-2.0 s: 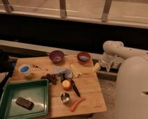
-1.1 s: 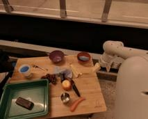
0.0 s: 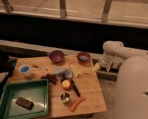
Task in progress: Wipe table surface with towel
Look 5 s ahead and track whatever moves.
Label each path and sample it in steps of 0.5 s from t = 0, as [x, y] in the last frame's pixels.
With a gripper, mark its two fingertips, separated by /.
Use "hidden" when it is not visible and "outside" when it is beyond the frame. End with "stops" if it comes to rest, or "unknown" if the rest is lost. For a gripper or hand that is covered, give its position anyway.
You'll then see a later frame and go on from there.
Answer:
robot's right gripper: [94, 71]/[108, 70] [87, 68]/[100, 64] [72, 62]/[84, 54] [66, 60]/[78, 51] [63, 65]/[75, 56] [56, 73]/[67, 64] [54, 71]/[64, 63] [55, 71]/[65, 63] [55, 72]/[65, 65] [55, 73]/[64, 66] [59, 71]/[68, 65]

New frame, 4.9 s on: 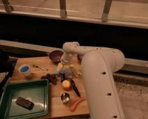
light blue towel: [63, 72] [63, 72] [63, 72] [62, 71] [60, 70] [64, 71] [69, 68] [79, 73] [84, 76] [85, 79] [87, 81]
robot's right gripper: [59, 70]/[68, 64] [59, 72]/[68, 67] [60, 73]/[65, 69] [61, 71]/[63, 70] [59, 68]/[61, 67] [61, 69]/[63, 68] [67, 66]/[69, 64] [77, 70]/[79, 68] [83, 75]/[86, 74] [83, 75]/[86, 74] [87, 81]/[90, 80]

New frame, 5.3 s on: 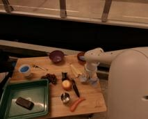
light blue towel: [89, 81] [84, 79] [83, 79] [85, 80] [87, 80] [84, 81] [87, 84] [91, 84] [87, 81] [81, 81] [86, 83]
robot's right gripper: [87, 78]/[90, 77] [82, 75]/[85, 75] [82, 78]/[85, 78] [92, 80]/[95, 79] [89, 78]/[91, 78] [79, 78]/[82, 78] [85, 81]/[88, 81] [93, 82]/[95, 81] [85, 78]/[88, 78] [79, 78]/[81, 78] [86, 80]/[89, 80]

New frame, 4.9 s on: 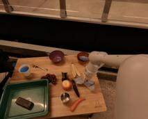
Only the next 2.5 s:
light blue towel: [85, 83] [91, 83] [82, 80] [79, 80] [86, 81] [92, 83]
robot's right gripper: [84, 80]/[87, 80] [90, 80]/[92, 80] [81, 77]/[84, 76] [77, 77]/[79, 76] [86, 80]/[88, 79] [90, 79]/[93, 79]

